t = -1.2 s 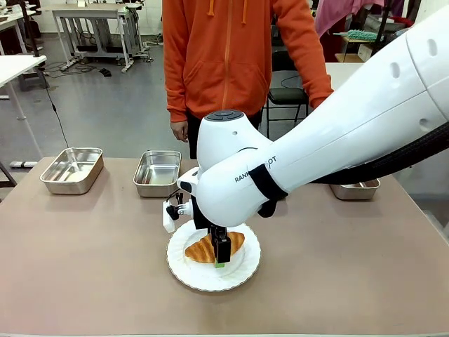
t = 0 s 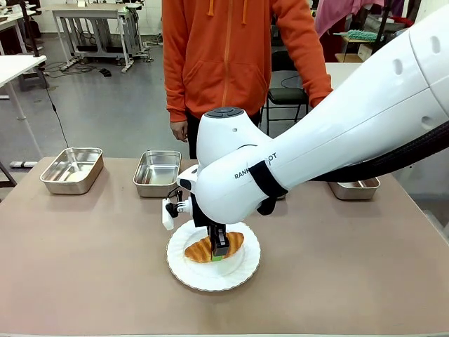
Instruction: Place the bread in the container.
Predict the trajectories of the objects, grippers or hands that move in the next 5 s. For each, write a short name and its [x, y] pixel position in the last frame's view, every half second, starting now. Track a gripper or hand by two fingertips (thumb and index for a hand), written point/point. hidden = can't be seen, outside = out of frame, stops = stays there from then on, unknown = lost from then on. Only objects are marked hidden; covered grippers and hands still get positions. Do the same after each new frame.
croissant bread: [214, 247] [247, 200] [289, 162] [351, 159] [352, 158] [369, 153] [366, 156] [361, 160] [355, 167] [352, 174] [350, 177]
robot's right gripper: [213, 247]/[216, 260] [216, 217]/[214, 229] [289, 161]/[277, 167] [352, 163]/[337, 164] [348, 162]/[332, 164] [372, 156]/[358, 154] [366, 158]/[353, 157] [361, 162]/[348, 160] [356, 168]/[344, 166] [358, 173]/[340, 170] [363, 172]/[338, 168]

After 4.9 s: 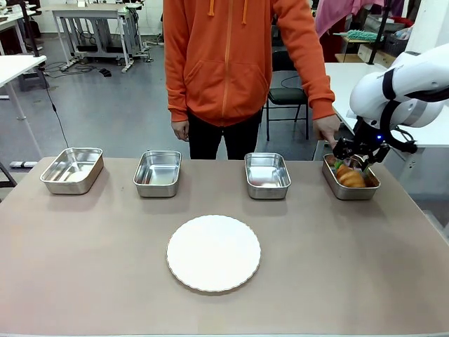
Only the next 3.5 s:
human hand on the right: [321, 138]/[338, 153] [321, 138]/[338, 153] [321, 138]/[338, 152] [299, 137]/[310, 147] [276, 135]/[282, 143] [254, 133]/[253, 138] stops
robot's right gripper: [362, 172]/[338, 168] [364, 172]/[338, 168] [364, 172]/[338, 168] [360, 164]/[333, 161] [348, 161]/[315, 159] [339, 190]/[305, 194] [340, 194]/[307, 199] [340, 194]/[307, 199]

